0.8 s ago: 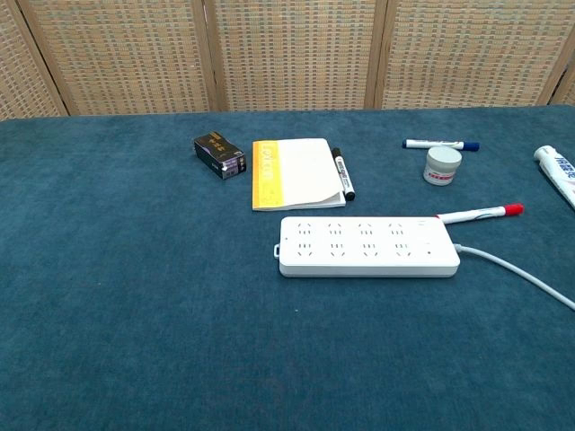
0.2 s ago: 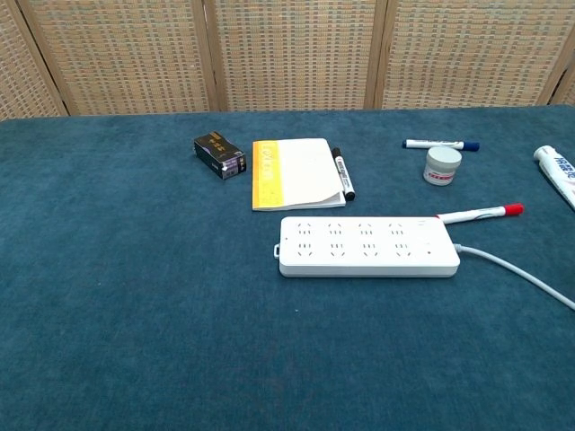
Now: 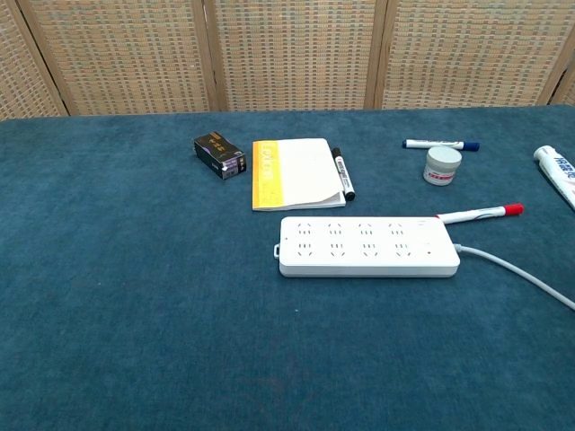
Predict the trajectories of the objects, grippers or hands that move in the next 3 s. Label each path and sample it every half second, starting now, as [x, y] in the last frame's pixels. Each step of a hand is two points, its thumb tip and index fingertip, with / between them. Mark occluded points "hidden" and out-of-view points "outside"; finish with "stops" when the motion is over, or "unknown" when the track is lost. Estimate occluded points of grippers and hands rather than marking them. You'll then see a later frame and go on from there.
right robot hand: outside [497, 192]/[448, 186] [481, 216]/[437, 211] [468, 236]/[428, 233] [464, 240]/[426, 239] [459, 231]/[421, 230] [456, 217]/[416, 215]

